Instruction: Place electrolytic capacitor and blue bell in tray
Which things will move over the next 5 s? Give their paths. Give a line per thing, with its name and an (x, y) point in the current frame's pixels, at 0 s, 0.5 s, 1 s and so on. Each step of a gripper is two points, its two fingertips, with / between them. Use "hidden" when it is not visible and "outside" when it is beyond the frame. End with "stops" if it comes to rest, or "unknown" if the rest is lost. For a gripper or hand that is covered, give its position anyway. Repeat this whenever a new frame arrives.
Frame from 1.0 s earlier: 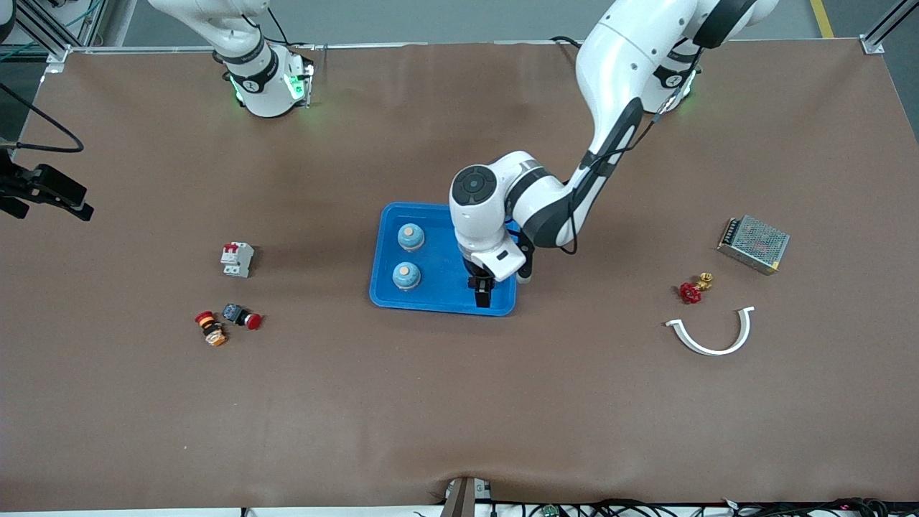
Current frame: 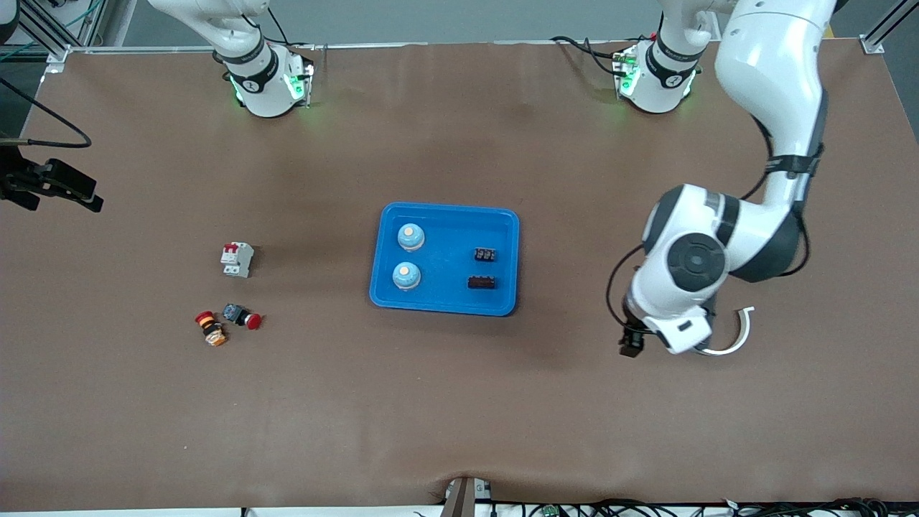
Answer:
robot's left gripper: (624, 343)/(632, 300) (676, 352)/(689, 310) (714, 354)/(733, 314) (762, 318)/(794, 285) (794, 267)/(842, 248) (774, 231)/(831, 225) (755, 220)/(813, 218) (773, 197)/(837, 197) (789, 195)/(856, 195) (792, 182)/(860, 184) (791, 175)/(860, 178)

